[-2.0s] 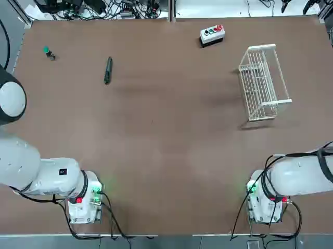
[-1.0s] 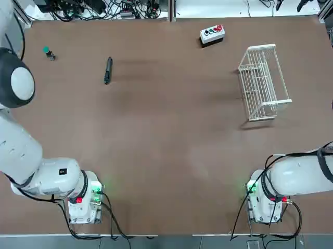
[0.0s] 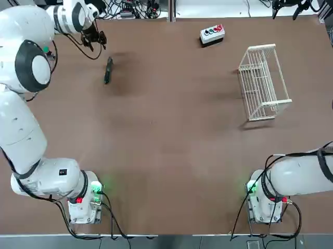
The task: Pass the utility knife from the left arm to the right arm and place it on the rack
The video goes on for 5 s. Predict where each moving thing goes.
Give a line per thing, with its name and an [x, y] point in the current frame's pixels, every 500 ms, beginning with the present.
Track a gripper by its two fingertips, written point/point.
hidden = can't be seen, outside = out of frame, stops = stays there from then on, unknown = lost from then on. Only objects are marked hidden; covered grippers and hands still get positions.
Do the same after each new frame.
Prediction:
dark green utility knife: [108, 71] [108, 71] [108, 71] [108, 71] [108, 71] [108, 70] [108, 69] [113, 52] [128, 36] [148, 32] [159, 36]
left gripper: [93, 51]/[105, 49] [99, 63]/[111, 62] [103, 67]/[112, 66] [105, 68]/[112, 67] [106, 67]/[111, 67] [106, 67]/[111, 66] [106, 65]/[111, 64] [109, 50]/[114, 48] [122, 38]/[127, 34] [144, 37]/[145, 32] [152, 43]/[154, 37]
right gripper: [274, 19]/[294, 20] [274, 18]/[294, 19] [272, 21]/[292, 22] [271, 22]/[291, 23] [271, 22]/[291, 23] [269, 22]/[290, 23] [268, 22]/[288, 23] [258, 21]/[277, 19] [245, 20]/[263, 12] [222, 22]/[235, 7] [194, 27]/[201, 11]

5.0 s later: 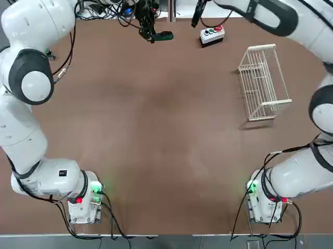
dark green utility knife: [159, 36] [162, 37] [164, 35] [164, 33] stops
left gripper: [152, 43]/[154, 37] [155, 43]/[157, 38] [156, 42]/[157, 36] [156, 41]/[158, 35] [157, 40]/[158, 35] [157, 42]/[158, 36] [157, 41]/[158, 35] [156, 40]/[158, 34] [156, 39]/[158, 33] [155, 40]/[159, 29] [150, 37]/[155, 22]
right gripper: [194, 27]/[201, 11] [175, 31]/[180, 17] [166, 39]/[170, 25] [163, 42]/[166, 28] [163, 42]/[166, 29] [164, 42]/[165, 31] [164, 40]/[166, 32] stops

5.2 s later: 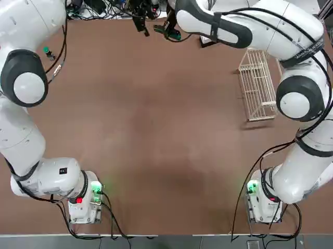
dark green utility knife: [167, 32] [195, 20] [245, 27] [265, 51] [265, 63] [262, 69] [262, 70] stops
left gripper: [147, 36]/[153, 19] [114, 22]/[120, 6] outside outside outside outside outside outside outside outside outside
right gripper: [166, 38]/[168, 32] [193, 25]/[196, 20] [241, 31]/[245, 26] [261, 54]/[266, 50] [262, 65]/[267, 62] [259, 70]/[264, 68] [258, 72]/[264, 70] [264, 57]/[274, 55] [270, 42]/[285, 41] [276, 28]/[295, 27] [283, 15]/[303, 15]

